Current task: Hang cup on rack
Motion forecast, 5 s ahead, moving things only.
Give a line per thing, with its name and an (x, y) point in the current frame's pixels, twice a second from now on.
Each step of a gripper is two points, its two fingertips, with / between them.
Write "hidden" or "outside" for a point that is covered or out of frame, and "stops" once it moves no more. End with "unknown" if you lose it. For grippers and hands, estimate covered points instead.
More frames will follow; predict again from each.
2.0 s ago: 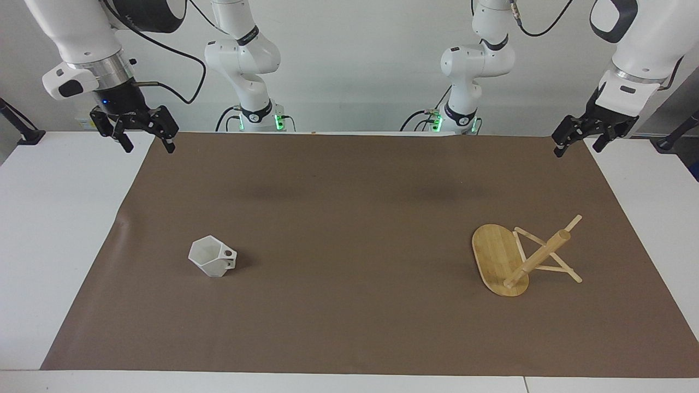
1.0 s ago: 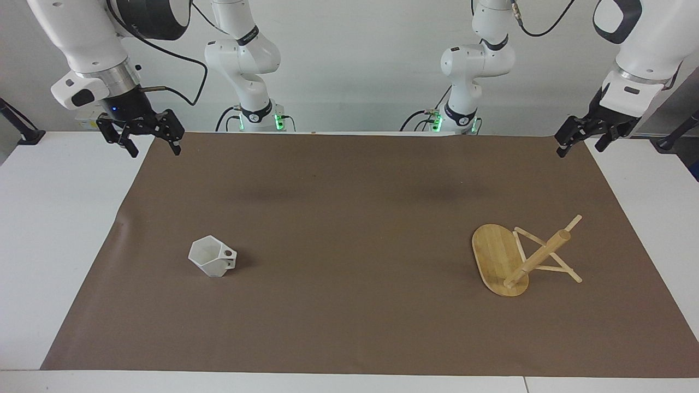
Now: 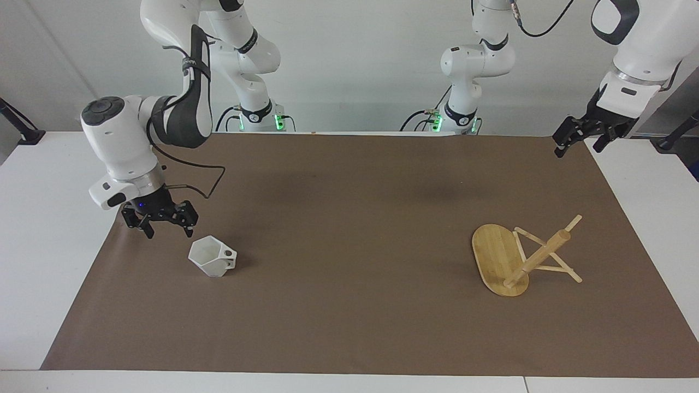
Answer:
white hexagonal cup: (212, 257) (212, 257) (212, 257) (212, 257) (217, 250) (252, 222) (301, 192) (346, 169) (381, 149) (399, 143) (421, 142)
robot's left gripper: (561, 154)/(598, 148) (556, 154)/(592, 150) (557, 154)/(593, 150) (559, 154)/(595, 149) (558, 154)/(593, 150) (555, 154)/(591, 150) (550, 153)/(586, 150) (543, 151)/(580, 152) (526, 144)/(563, 160) (520, 135)/(554, 163) (468, 136)/(495, 166)
robot's right gripper: (153, 236)/(189, 234) (164, 251)/(198, 249) (173, 254)/(204, 254) (191, 257)/(200, 257) (198, 255)/(199, 255) (235, 222)/(236, 222) (286, 197)/(288, 196) (327, 177)/(328, 176) (367, 155)/(368, 154) (387, 156)/(388, 155) (405, 154)/(406, 154)

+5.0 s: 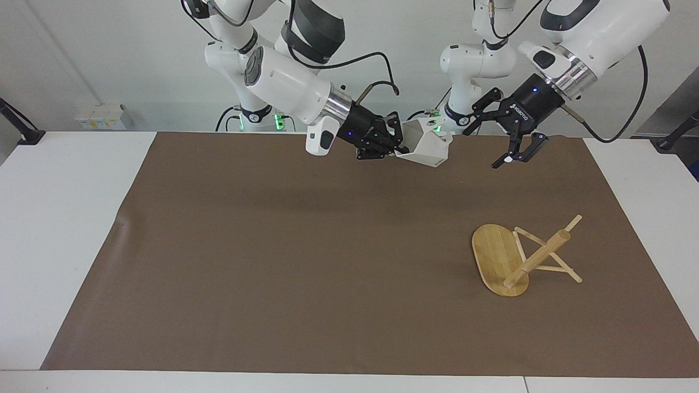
robot's left gripper: (467, 135)/(494, 166) (456, 130)/(477, 159) (445, 130)/(464, 158) (435, 135)/(456, 162) (426, 134)/(447, 161) (425, 134)/(446, 160) (425, 134)/(447, 161) (423, 135)/(448, 162) stops

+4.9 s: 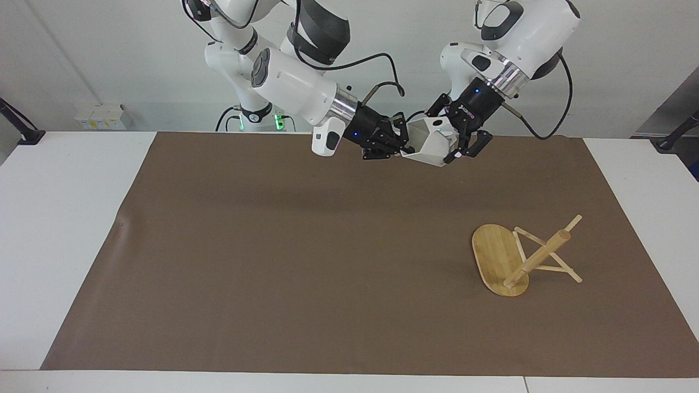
white hexagonal cup: (428, 142) (426, 142) (424, 142) (424, 143) (435, 154) (460, 175) (474, 209) (488, 232) (499, 239) (503, 247) (514, 251)
robot's left gripper: (424, 140)/(445, 162) (423, 141)/(443, 162) (421, 140)/(441, 161) (421, 141)/(442, 162) (431, 151)/(454, 170) (452, 170)/(481, 184) (465, 206)/(494, 218) (469, 223)/(499, 233) (482, 230)/(512, 239) (485, 237)/(515, 246) (495, 242)/(526, 250)
robot's right gripper: (412, 154)/(413, 154) (411, 155)/(415, 152) (402, 159)/(424, 141) (389, 167)/(418, 144) (334, 195)/(367, 179) (253, 195)/(289, 189) (209, 180)/(247, 179) (177, 161)/(215, 164) (153, 148)/(191, 154) (150, 145)/(188, 151) (139, 147)/(176, 152)

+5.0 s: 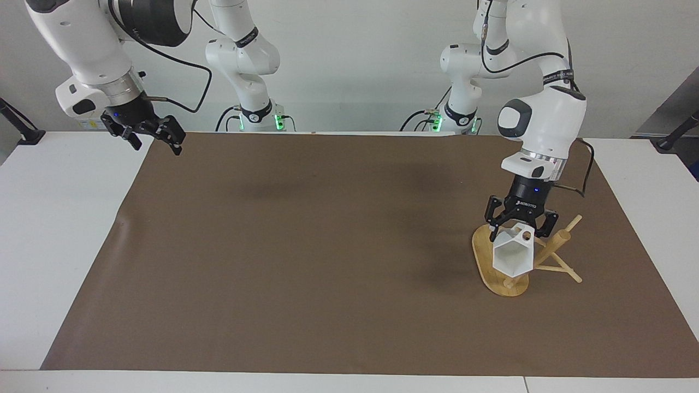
robot's left gripper: (495, 241)/(526, 249) (502, 245)/(532, 252) (503, 247)/(533, 252) (500, 247)/(528, 250) (498, 242)/(532, 246) (509, 222)/(545, 226) (521, 170)/(559, 173) (527, 145)/(567, 147) (522, 142)/(562, 145) stops

